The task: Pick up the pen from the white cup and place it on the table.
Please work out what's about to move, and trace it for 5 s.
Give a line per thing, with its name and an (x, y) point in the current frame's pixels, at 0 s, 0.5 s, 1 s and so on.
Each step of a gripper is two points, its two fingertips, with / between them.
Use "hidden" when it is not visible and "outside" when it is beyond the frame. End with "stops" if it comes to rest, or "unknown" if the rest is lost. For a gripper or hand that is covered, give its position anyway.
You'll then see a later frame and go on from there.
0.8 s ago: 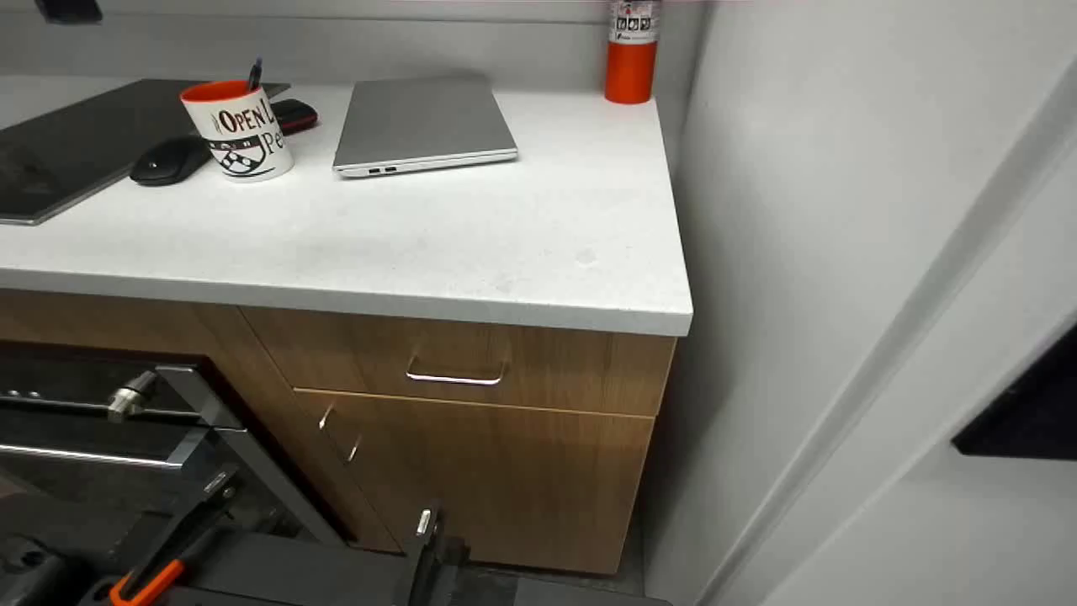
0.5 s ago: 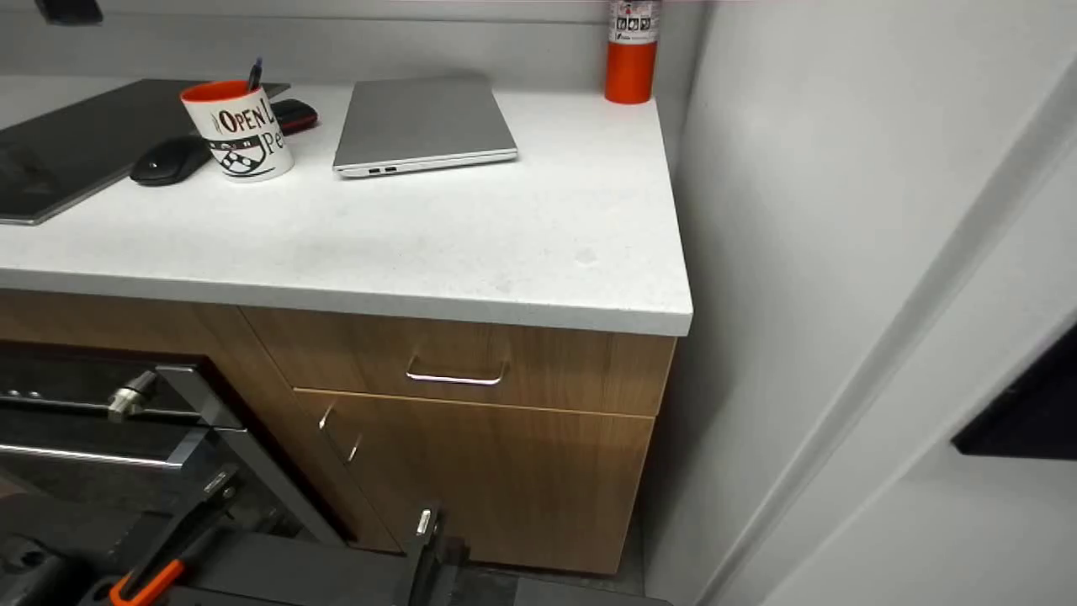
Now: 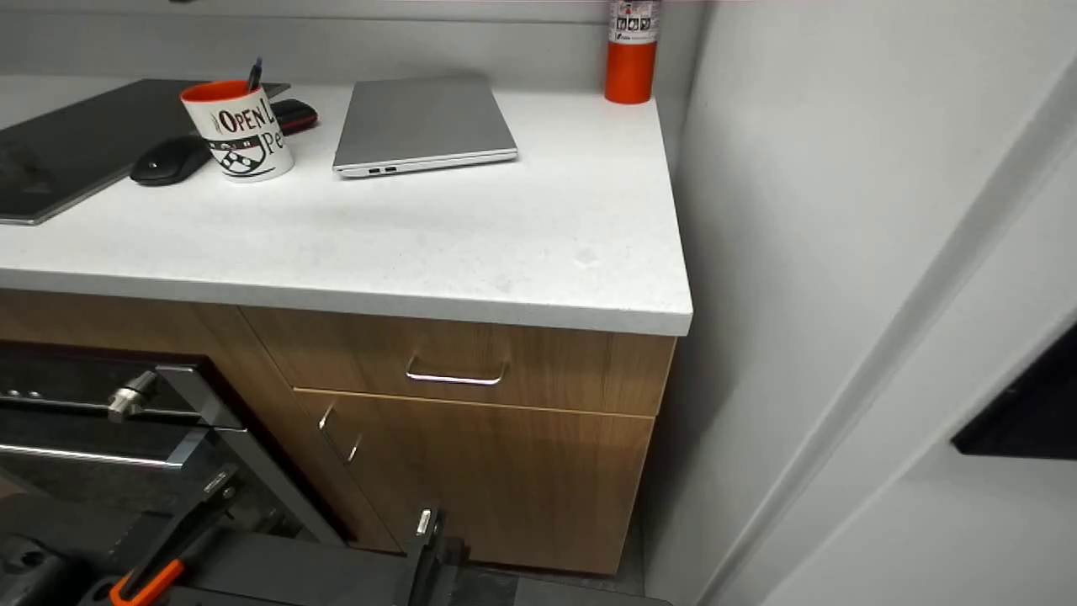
black robot gripper: outside (108, 0)/(222, 20) (108, 0)/(222, 19) (136, 6)/(251, 47) (160, 21)/(264, 61) (169, 26)/(269, 65) (186, 34)/(281, 71) (204, 43)/(287, 79) (216, 51)/(286, 84) (236, 58)/(275, 78) (250, 62)/(263, 70)

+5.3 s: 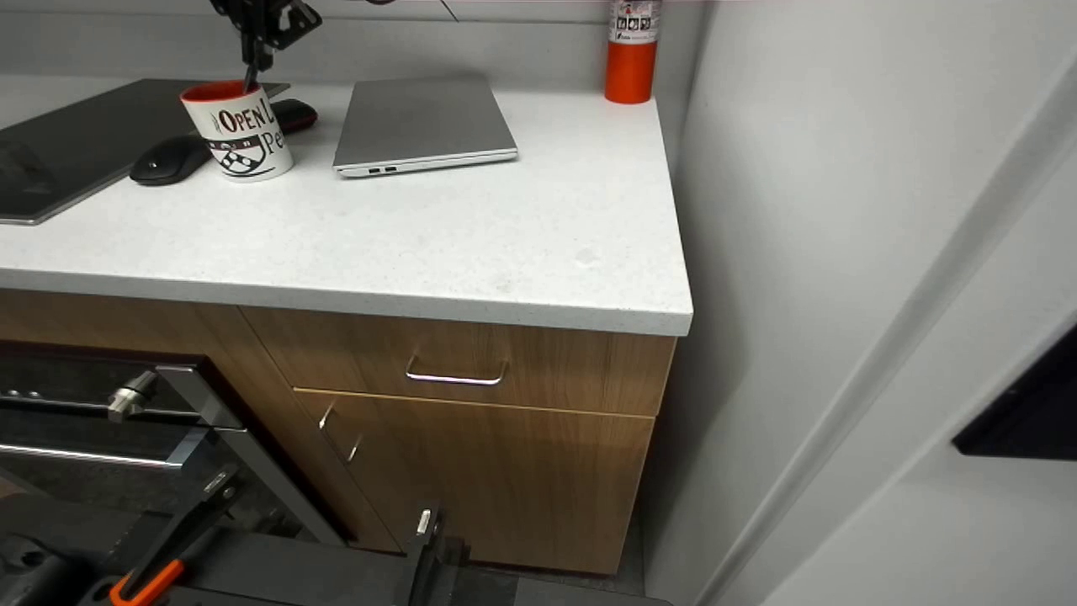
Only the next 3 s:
black pen: (242, 111) (236, 68) (203, 20) (174, 49) (145, 89) (211, 163) (269, 227)
black robot gripper: (249, 62)/(262, 69) (232, 15)/(247, 23) outside outside (128, 12)/(148, 22) (232, 107)/(249, 116) (323, 190)/(337, 197)

